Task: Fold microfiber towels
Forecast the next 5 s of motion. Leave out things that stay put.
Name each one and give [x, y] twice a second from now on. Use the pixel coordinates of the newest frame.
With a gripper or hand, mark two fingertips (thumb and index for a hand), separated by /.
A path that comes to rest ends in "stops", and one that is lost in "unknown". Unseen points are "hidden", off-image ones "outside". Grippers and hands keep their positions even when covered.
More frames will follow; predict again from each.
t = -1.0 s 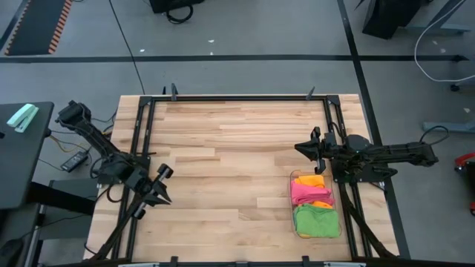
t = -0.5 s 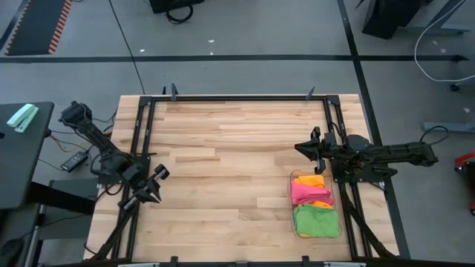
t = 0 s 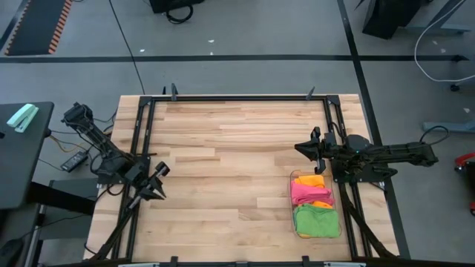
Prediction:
robot's left gripper: [165, 200]/[163, 202] [169, 190]/[167, 192] [169, 178]/[168, 179] [170, 162]/[170, 164] [175, 157]/[174, 159] [178, 161]/[178, 163] [179, 163]/[179, 165] [179, 164]/[179, 166] [179, 164]/[179, 166] [179, 163]/[179, 165] [184, 165]/[184, 167]

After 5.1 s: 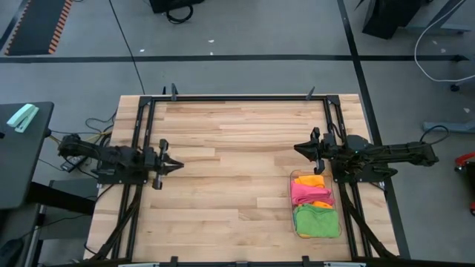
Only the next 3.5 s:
human hand: outside outside outside [0, 265]/[7, 254] [0, 261]/[4, 247] [0, 258]/[2, 244] stops

